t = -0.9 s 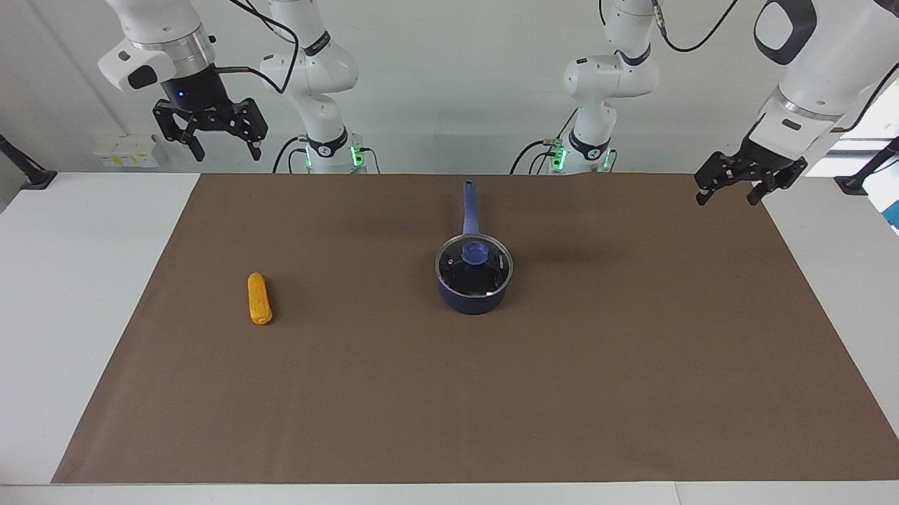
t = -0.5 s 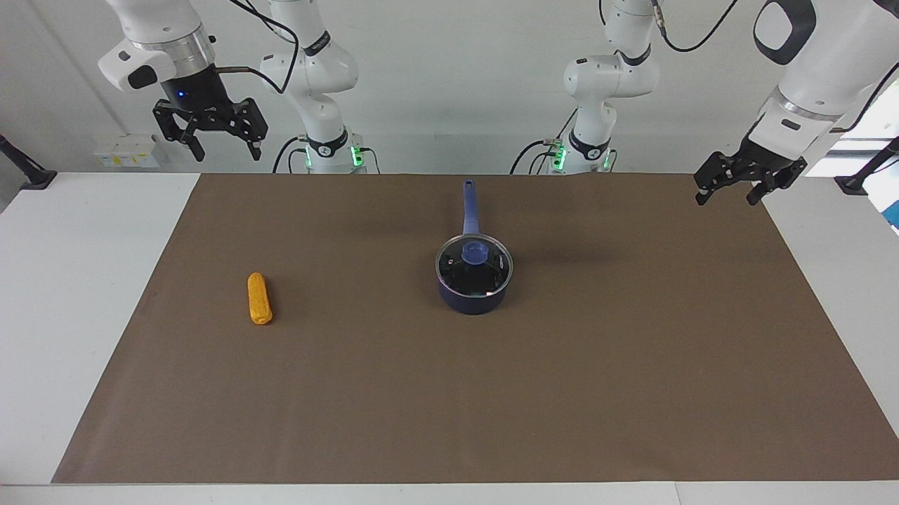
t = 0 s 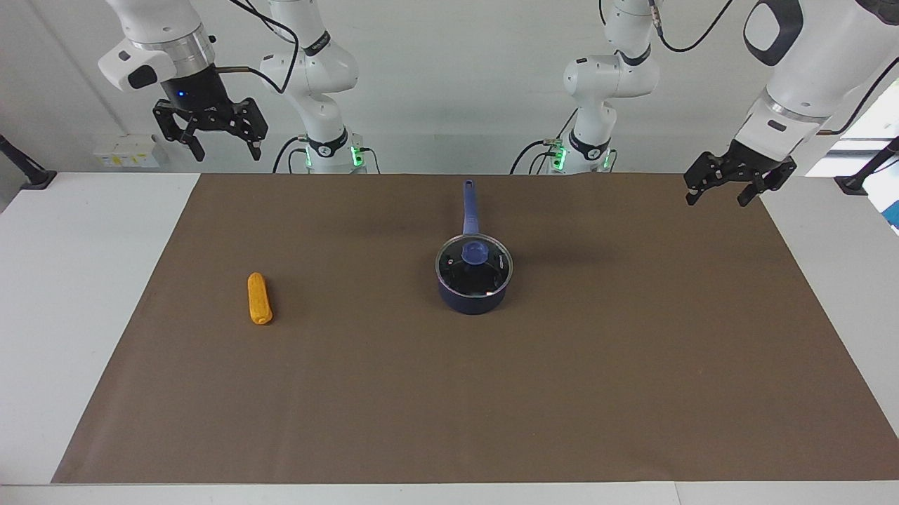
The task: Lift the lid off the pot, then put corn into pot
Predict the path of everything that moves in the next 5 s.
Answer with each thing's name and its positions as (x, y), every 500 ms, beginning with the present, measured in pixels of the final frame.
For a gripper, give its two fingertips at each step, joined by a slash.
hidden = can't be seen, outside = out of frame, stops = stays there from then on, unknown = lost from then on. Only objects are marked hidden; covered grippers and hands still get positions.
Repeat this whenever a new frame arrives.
yellow corn cob: (258, 299) (258, 299) (258, 299) (258, 299) (258, 299) (258, 299) (247, 293) (245, 282) (257, 236) (297, 221) (364, 221)
glass lid with blue knob: (473, 264) (473, 264) (473, 264) (473, 264) (473, 264) (473, 264) (473, 264) (474, 264) (478, 266) (495, 269) (554, 272)
robot's left gripper: (694, 201)/(742, 201) (651, 204)/(699, 208) (596, 213)/(643, 223) (534, 225)/(577, 235) (474, 244)/(514, 251) (456, 248)/(496, 251) (454, 252)/(493, 253) (462, 259)/(486, 259) (462, 260)/(484, 261) (484, 265)/(504, 266) (560, 264)/(582, 266)
robot's right gripper: (202, 157)/(255, 157) (211, 179)/(262, 178) (224, 265)/(271, 253) (230, 306)/(271, 289) (238, 310)/(276, 294) (252, 308)/(269, 300) (243, 304)/(259, 297) (235, 279)/(254, 274) (247, 233)/(267, 230) (288, 221)/(308, 219) (377, 225)/(395, 225)

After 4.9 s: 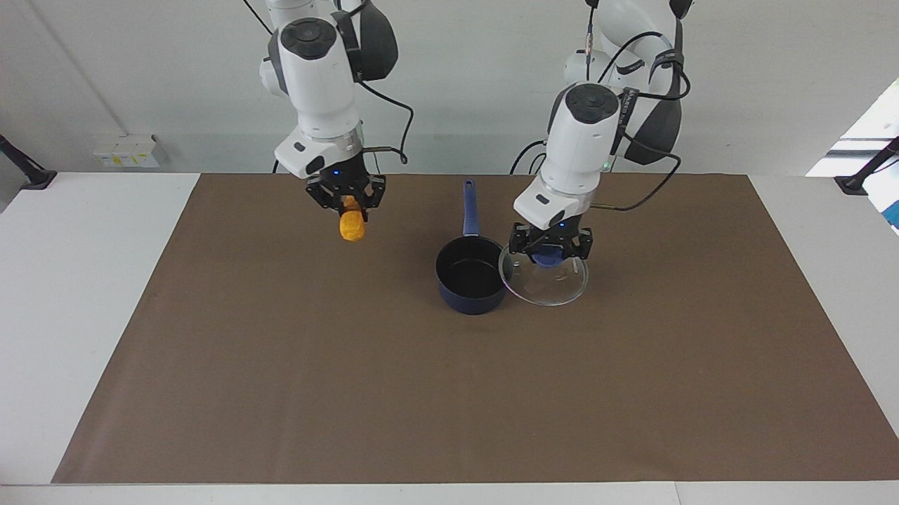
yellow corn cob: (351, 219) (412, 229) (458, 255) (478, 267) (478, 269) (477, 274) stops
glass lid with blue knob: (544, 272) (593, 272) (691, 263) (729, 248) (716, 245) (697, 254) (690, 258) stops
robot's left gripper: (544, 264)/(565, 266) (625, 264)/(647, 267) (704, 259)/(726, 264) (730, 237)/(751, 242) (708, 235)/(727, 239) (690, 250)/(707, 253) (683, 250)/(713, 255) (694, 257)/(734, 263) (685, 260)/(728, 264) (676, 251)/(721, 251) (693, 229)/(740, 229)
robot's right gripper: (356, 221)/(375, 221) (439, 238)/(456, 237) (465, 267)/(480, 264) (465, 270)/(479, 265) (465, 272)/(479, 267) (465, 277)/(479, 271) (462, 285)/(479, 277) (442, 285)/(479, 270) (353, 257)/(402, 249) (294, 209)/(346, 210) (258, 167)/(308, 175)

